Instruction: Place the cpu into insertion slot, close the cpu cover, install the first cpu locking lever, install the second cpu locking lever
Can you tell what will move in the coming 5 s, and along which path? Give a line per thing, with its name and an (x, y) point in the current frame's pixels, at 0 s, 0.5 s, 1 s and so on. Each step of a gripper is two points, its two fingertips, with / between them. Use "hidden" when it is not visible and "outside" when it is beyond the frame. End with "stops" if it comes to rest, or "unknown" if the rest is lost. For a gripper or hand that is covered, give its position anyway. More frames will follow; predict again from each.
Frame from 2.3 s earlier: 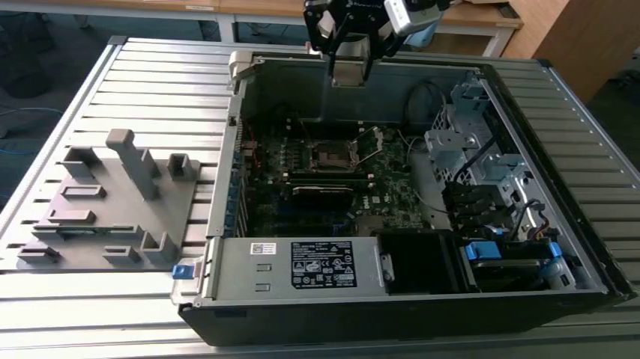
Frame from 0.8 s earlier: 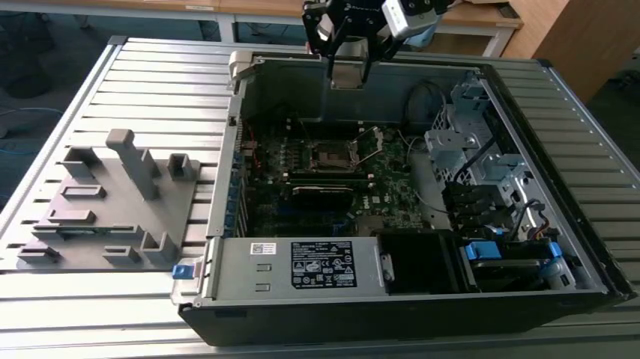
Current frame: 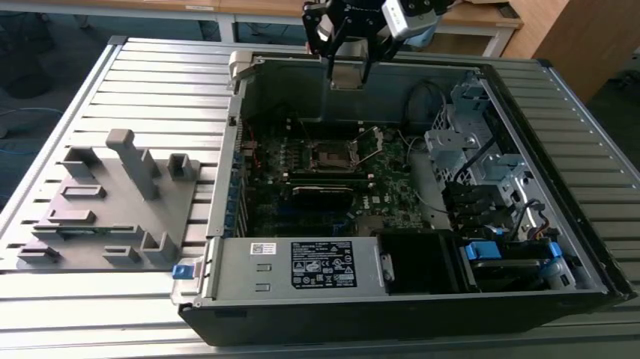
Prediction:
square silver CPU: (346, 77) (346, 78) (346, 79) (346, 80) (346, 81) (346, 83) (345, 87) (344, 89) (344, 91) (343, 95) (342, 99)
gripper: (361, 81)/(332, 80) (361, 82)/(332, 81) (361, 82)/(332, 81) (361, 84)/(332, 82) (361, 84)/(331, 83) (360, 86)/(331, 84) (360, 89)/(331, 88) (359, 90)/(331, 89) (359, 93)/(331, 91) (358, 97)/(330, 96) (357, 101)/(329, 100)

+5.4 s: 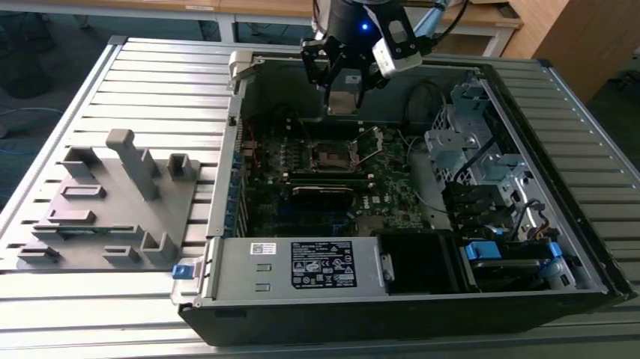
square silver CPU: (342, 103) (342, 104) (341, 106) (341, 108) (341, 108) (341, 109) (341, 110) (340, 112) (340, 113) stops
gripper: (356, 105)/(329, 104) (356, 108)/(329, 107) (356, 109)/(329, 108) (356, 109)/(329, 108) (356, 110)/(328, 109) (356, 110)/(328, 109) (355, 112)/(328, 111) (355, 113)/(328, 112) (355, 115)/(328, 114) stops

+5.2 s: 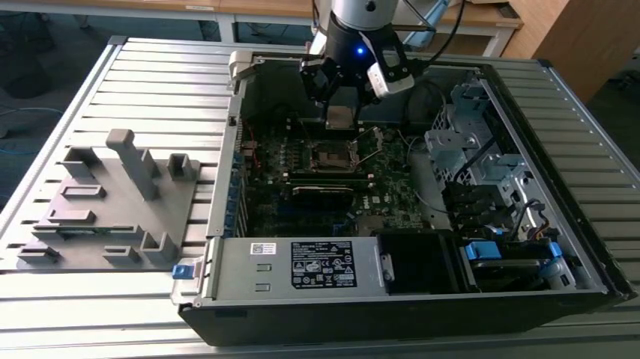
square silver CPU: (340, 118) (339, 119) (339, 120) (339, 122) (338, 125) (338, 128) (338, 131) (338, 135) stops
gripper: (354, 119)/(328, 118) (354, 120)/(328, 119) (353, 121)/(327, 120) (353, 123)/(327, 122) (352, 126)/(327, 125) (352, 128)/(327, 128) (352, 132)/(326, 131) (352, 136)/(326, 135) stops

